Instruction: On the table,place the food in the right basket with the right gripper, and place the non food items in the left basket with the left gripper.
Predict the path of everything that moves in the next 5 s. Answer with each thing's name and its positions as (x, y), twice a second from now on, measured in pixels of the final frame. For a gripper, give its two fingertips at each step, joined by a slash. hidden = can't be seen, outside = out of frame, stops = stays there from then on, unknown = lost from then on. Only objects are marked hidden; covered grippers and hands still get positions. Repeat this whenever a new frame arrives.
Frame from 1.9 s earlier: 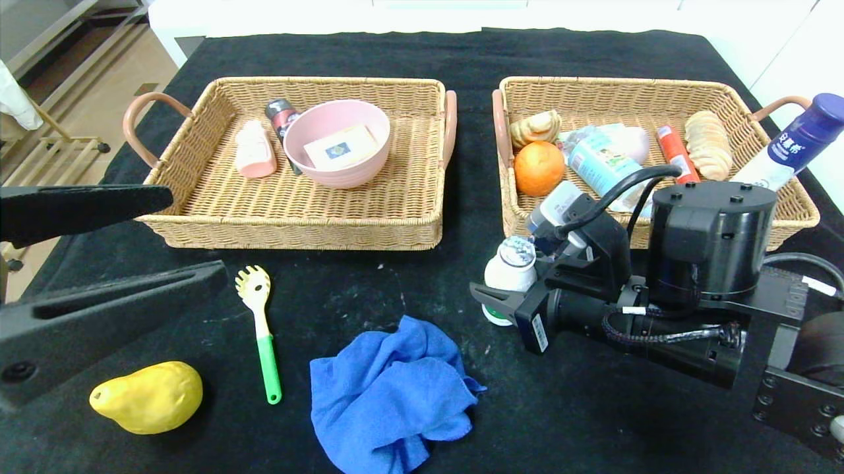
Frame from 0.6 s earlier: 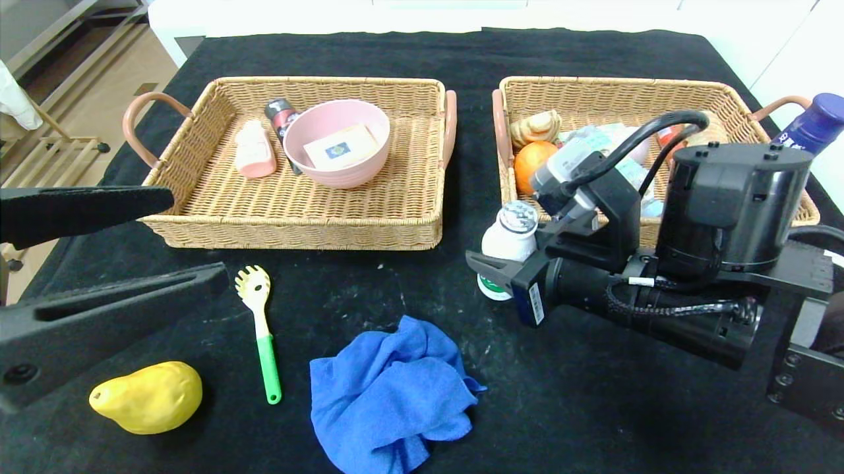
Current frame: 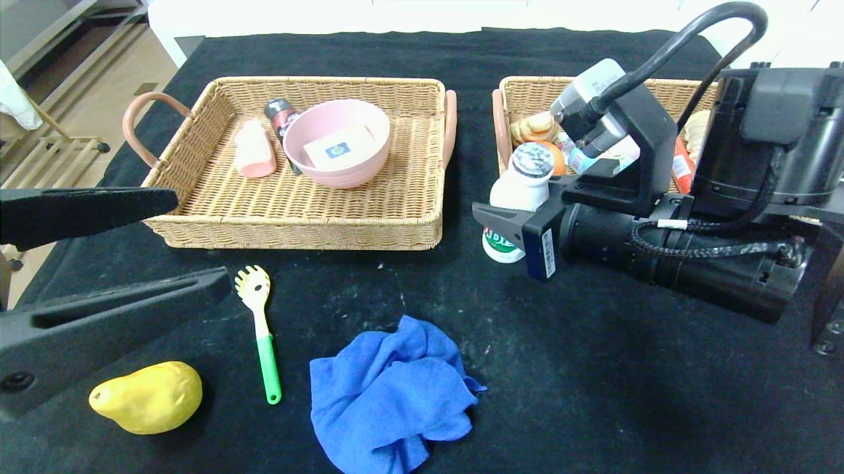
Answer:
small white bottle with green label: (517, 204) (559, 156) (601, 108) (640, 63) (639, 64) (636, 69) (629, 84) (609, 100) (608, 101) (604, 107) (589, 115)
right gripper: (472, 209)/(518, 183) (518, 155)/(562, 134) (565, 100)/(605, 85) (608, 49)/(646, 40) (606, 51)/(645, 42) (604, 61)/(642, 48) (603, 62)/(645, 44) (594, 63)/(655, 38) (590, 66)/(655, 38) (594, 71)/(663, 46) (616, 89)/(685, 65)

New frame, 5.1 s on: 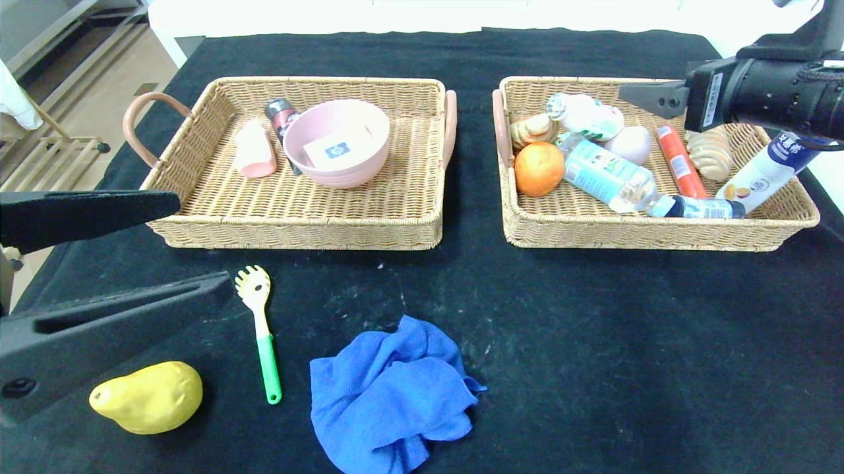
left gripper: (232, 282)/(181, 201) (233, 282)/(181, 202) (241, 285)/(188, 207) (260, 292)/(203, 215) (266, 294)/(209, 218) (273, 298)/(215, 223) (276, 308)/(219, 231) (278, 322)/(222, 242) (326, 347)/(266, 268) (373, 379)/(314, 300) (393, 411)/(343, 331)
right gripper: (618, 91)/(688, 67) (653, 131)/(718, 101) (680, 185)/(736, 148) (705, 220)/(761, 177) (725, 238)/(782, 194) (735, 250)/(793, 205) (738, 254)/(795, 208) (742, 251)/(800, 206) stops

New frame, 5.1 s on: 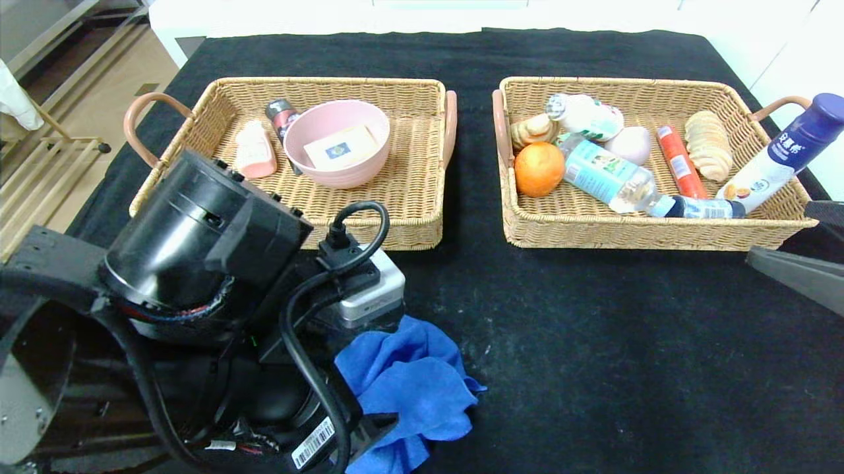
blue cloth: (392, 395) (393, 396) (395, 396) (396, 397) (398, 398) (398, 397) (396, 396) (378, 355) (357, 308) (316, 250) (274, 197)
left gripper: (398, 420)/(351, 340) (405, 431)/(358, 353) (409, 440)/(365, 366) (404, 429)/(372, 377) (400, 419)/(380, 388) (395, 412)/(383, 395) (392, 411)/(381, 394) (375, 370)/(365, 354) (355, 322)/(345, 308) (320, 263)/(312, 249) (286, 207)/(280, 192)
right gripper: (745, 255)/(804, 208) (742, 259)/(800, 212) (738, 262)/(796, 216) (736, 264)/(794, 218) stops

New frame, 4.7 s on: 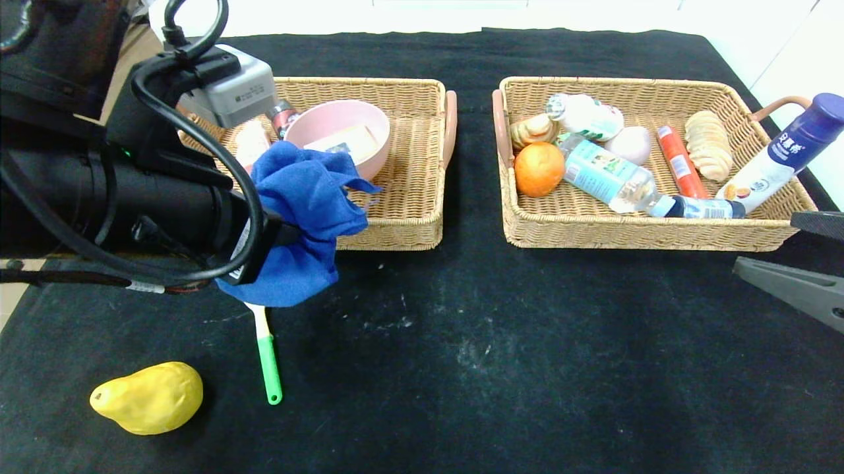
blue cloth: (291, 222) (259, 174) (246, 133) (244, 118) (247, 122) (250, 134) (253, 145) stops
left gripper: (301, 234)/(293, 220) (272, 183)/(268, 168) (266, 140)/(264, 127) (267, 125)/(265, 113) (269, 123)/(267, 107) (272, 125)/(267, 100) (275, 126)/(268, 92) (278, 127)/(268, 89) (279, 130)/(268, 90) (279, 136)/(267, 95) (282, 145)/(265, 103)

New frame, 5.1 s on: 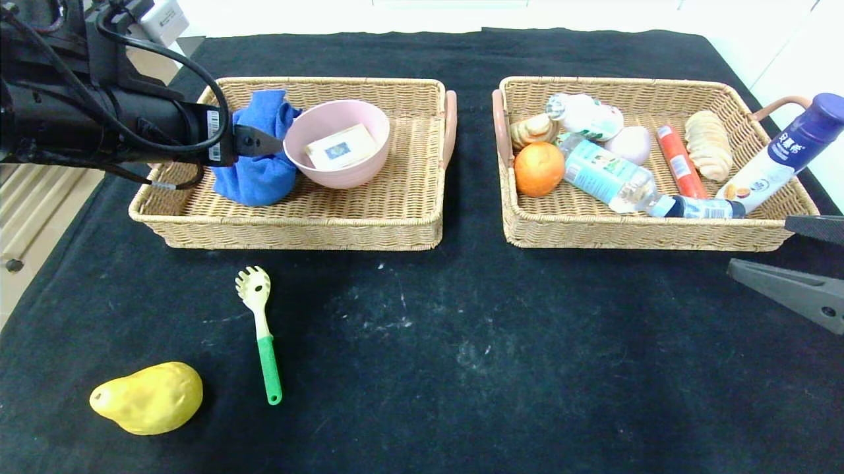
left gripper: (282, 146)/(265, 104) (283, 180)/(244, 147) (281, 223)/(219, 198) (282, 260)/(207, 243) (290, 294)/(208, 288) (301, 319)/(219, 319) (313, 329)/(230, 335) (317, 337)/(238, 345) (318, 339)/(240, 347) (290, 342)/(257, 345) (281, 344)/(261, 346)

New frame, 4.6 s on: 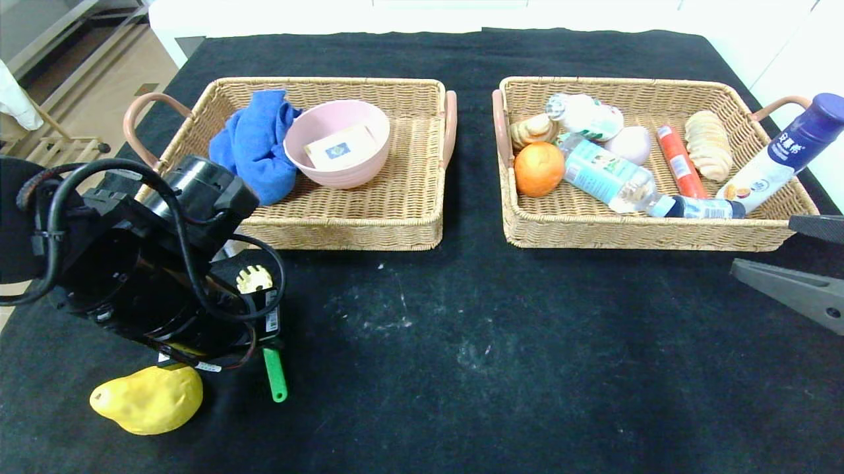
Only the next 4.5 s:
pasta spoon with green handle: (265, 329) (265, 330) (265, 330) (261, 338) (261, 338) (257, 283) (263, 181) (317, 138) (348, 125) (378, 113)
left gripper: (283, 342)/(261, 345) (280, 344)/(261, 346) (277, 346)/(261, 348) (273, 354)/(257, 354) (272, 356)/(256, 354) (270, 311)/(254, 304) (281, 216)/(265, 206) (333, 170)/(317, 161) (362, 157)/(348, 149) (390, 147)/(377, 139)

